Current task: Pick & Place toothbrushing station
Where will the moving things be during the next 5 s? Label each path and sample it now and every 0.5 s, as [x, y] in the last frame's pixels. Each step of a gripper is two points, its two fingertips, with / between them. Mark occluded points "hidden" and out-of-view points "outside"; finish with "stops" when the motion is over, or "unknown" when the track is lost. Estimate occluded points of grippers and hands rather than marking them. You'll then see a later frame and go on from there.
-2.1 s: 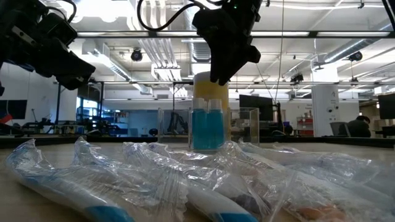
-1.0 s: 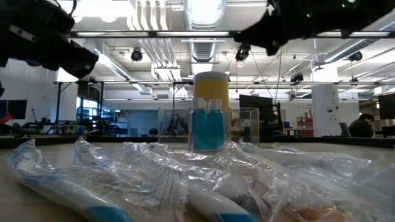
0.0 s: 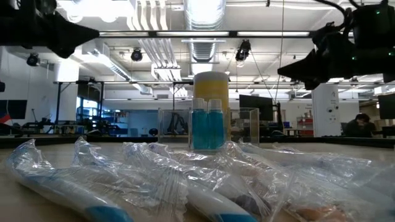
clear plastic organizer: [209, 129] [209, 129] [209, 129] [209, 129] [209, 129] [209, 129] [209, 129] [209, 129] [203, 129] [198, 129] [198, 129]
blue mouthwash bottle: [199, 125] [199, 125] [199, 125] [199, 125] [199, 125] [199, 125] [199, 125] [199, 125] [194, 125] [188, 125] [188, 125]
blue mouthwash bottle: [215, 125] [215, 125] [215, 125] [215, 125] [215, 125] [215, 125] [215, 125] [215, 125] [208, 125] [203, 125] [203, 125]
robot's left gripper: [99, 41]/[99, 41] [105, 74]/[105, 74] [102, 70]/[102, 70] [101, 70]/[101, 70] [99, 71]/[99, 71] [112, 81]/[112, 81] [124, 89]/[124, 89] [139, 103]/[139, 103] [150, 117]/[150, 117] stops
robot's right gripper: [277, 72]/[277, 72] [275, 80]/[275, 80] [281, 74]/[281, 75] [293, 67]/[293, 67] [303, 68]/[303, 68] [298, 80]/[298, 80] [288, 101]/[288, 101] [264, 115]/[264, 115] [249, 117]/[249, 117] [248, 122]/[248, 122] [249, 122]/[249, 122]

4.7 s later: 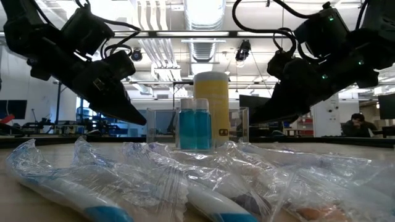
robot's left gripper: [148, 119]/[148, 118] [148, 118]/[148, 118] [147, 118]/[147, 118] [147, 120]/[146, 120] [133, 86]/[132, 86] [112, 35]/[111, 35] [103, 40]/[103, 40] [105, 45]/[105, 45] [108, 40]/[108, 40] [100, 34]/[99, 33] [94, 40]/[94, 39]
robot's right gripper: [246, 121]/[246, 121] [249, 121]/[249, 121] [247, 120]/[247, 120] [247, 119]/[247, 119] [254, 103]/[254, 103] [281, 19]/[281, 19] [308, 22]/[308, 22] [308, 25]/[307, 26] [306, 29]/[306, 29] [296, 26]/[296, 26] [339, 54]/[339, 54]

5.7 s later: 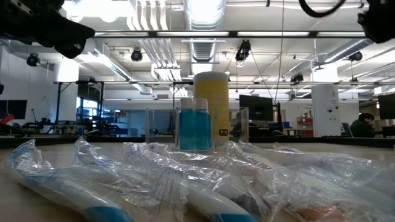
wrapped blue and white toothbrush: [361, 174] [361, 174] [361, 174] [368, 161] [310, 52] [251, 43] [223, 66] [224, 91] [224, 100] [228, 108] [232, 111]
robot's left gripper: [94, 39]/[93, 38] [93, 39]/[93, 39] [93, 40]/[93, 40] [93, 43]/[93, 43] [97, 47]/[97, 47] [97, 52]/[97, 52] [97, 54]/[97, 54] [100, 51]/[99, 51] stops
robot's right gripper: outside outside outside outside [281, 12]/[281, 12] [210, 1]/[210, 1] [217, 37]/[217, 37] [220, 64]/[221, 64] [218, 74]/[219, 74] [228, 75]/[232, 80] [244, 62]/[248, 67]

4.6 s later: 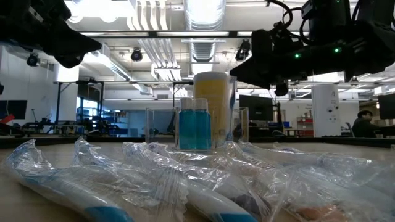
wrapped blue and white toothbrush: [339, 162] [339, 162] [339, 162] [339, 162] [339, 162] [339, 162] [339, 162] [339, 162] [339, 162] [344, 159] [317, 126]
robot's left gripper: [100, 51]/[100, 51] [100, 50]/[100, 50] [100, 58]/[100, 58] [103, 48]/[103, 47] [101, 41]/[101, 40] [100, 41]/[99, 40] [102, 40]/[101, 39] [100, 47]/[99, 46] [98, 52]/[98, 51] [99, 51]/[98, 51] [102, 43]/[101, 42]
robot's right gripper: [230, 73]/[235, 78] [250, 59]/[253, 64] [263, 44]/[264, 48] [252, 44]/[252, 46] [274, 65]/[274, 65] [360, 15]/[360, 15] outside outside outside [387, 164]/[394, 165] [344, 126]/[344, 126]

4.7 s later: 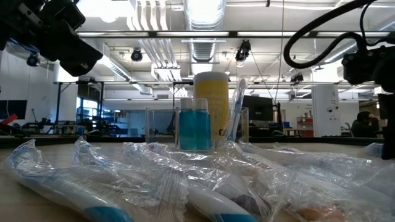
wrapped blue and white toothbrush: [346, 158] [298, 104] [250, 49] [209, 5] [196, 4] [183, 2] [173, 4] [143, 1] [133, 12] [123, 23] [127, 26]
robot's left gripper: [100, 51]/[99, 50] [104, 35]/[104, 34] [124, 17]/[117, 10] outside outside outside outside outside outside [118, 6]/[116, 5] outside
robot's right gripper: [384, 163]/[386, 162] [309, 67]/[309, 68] outside outside outside outside outside outside outside outside [292, 5]/[292, 5]

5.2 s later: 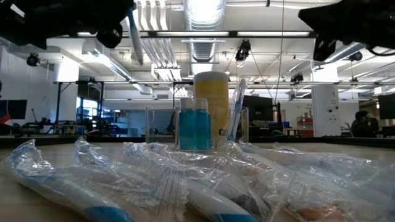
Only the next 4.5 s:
wrapped blue and white toothbrush: [133, 25] [147, 51] [162, 78] [167, 99] [167, 104] [167, 107] [161, 107] [158, 108] stops
robot's left gripper: [134, 2]/[133, 0] [158, 33]/[158, 32] [169, 67]/[169, 66] [173, 85]/[173, 84] [173, 89]/[173, 88] [172, 96]/[172, 94] [171, 92]/[171, 88] [159, 96]/[158, 89] [135, 87]/[131, 77] [111, 51]/[110, 50]
robot's right gripper: [298, 13]/[298, 13] [295, 29]/[295, 30] [295, 32]/[294, 33] [290, 39]/[290, 39] [290, 40]/[290, 40] [290, 40]/[290, 40] [290, 42]/[290, 42] [290, 42]/[290, 42] [290, 43]/[290, 43] [290, 46]/[290, 46]

